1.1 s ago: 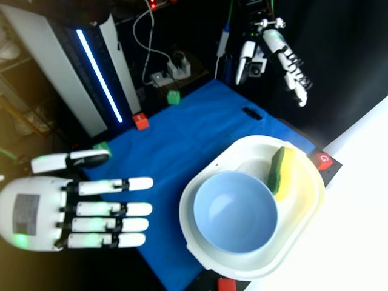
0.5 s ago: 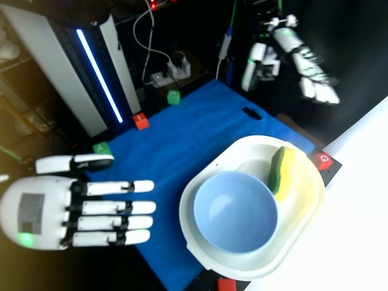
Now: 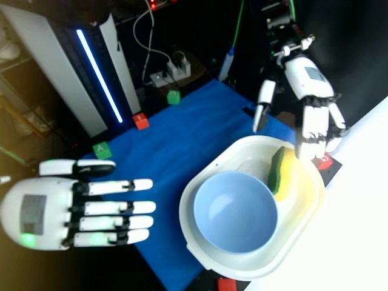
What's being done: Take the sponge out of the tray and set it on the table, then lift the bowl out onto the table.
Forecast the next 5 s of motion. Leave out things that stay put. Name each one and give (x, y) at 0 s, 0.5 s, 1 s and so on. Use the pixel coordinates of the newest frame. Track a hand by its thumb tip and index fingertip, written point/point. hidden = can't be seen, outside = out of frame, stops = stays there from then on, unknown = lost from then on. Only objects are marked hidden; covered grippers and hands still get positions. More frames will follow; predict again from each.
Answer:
yellow and green sponge: (281, 173) (281, 173) (279, 168) (272, 136) (256, 115) (226, 111) (214, 111) (205, 109) stops
left robot hand: (115, 165)/(152, 184) (117, 169)/(153, 186) (118, 168)/(153, 184) (119, 168)/(154, 184) (120, 167)/(154, 183) (120, 166)/(154, 181) (121, 165)/(156, 179) (122, 167)/(156, 182) (123, 167)/(160, 179) (144, 163)/(187, 172) (185, 171)/(234, 182)
right robot hand: (255, 131)/(301, 159) (264, 150)/(295, 175) (272, 158)/(295, 167) (267, 122)/(287, 133) (254, 99)/(270, 112) (227, 96)/(236, 111) (215, 98)/(227, 113) (207, 95)/(237, 115) (208, 88)/(252, 109) (211, 88)/(259, 104) (211, 89)/(261, 103)

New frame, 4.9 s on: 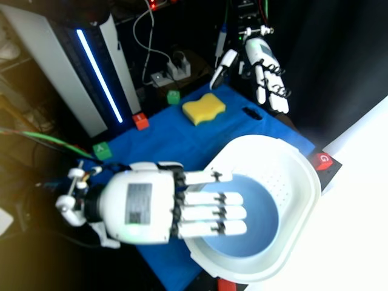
light blue bowl: (236, 215) (236, 215) (238, 216) (242, 222) (238, 231) (235, 218) (232, 205) (219, 185) (192, 155) (170, 133) (172, 134)
white oval tray: (249, 209) (249, 209) (249, 209) (248, 210) (245, 217) (243, 219) (242, 221) stops
left robot hand: (182, 167)/(232, 176) (196, 189)/(242, 202) (200, 190)/(245, 203) (202, 198)/(240, 208) (202, 200)/(237, 204) (200, 193)/(233, 193) (199, 185)/(229, 181) (188, 171)/(214, 164) (164, 145)/(183, 138) (143, 127)/(159, 120) (143, 126)/(168, 126)
right robot hand: (212, 89)/(261, 103) (210, 90)/(259, 105) (210, 90)/(260, 105) (212, 92)/(261, 105) (213, 92)/(261, 105) (213, 92)/(262, 104) (214, 92)/(263, 103) (215, 90)/(264, 102) (215, 88)/(266, 98) (215, 85)/(268, 95) (215, 85)/(268, 95)

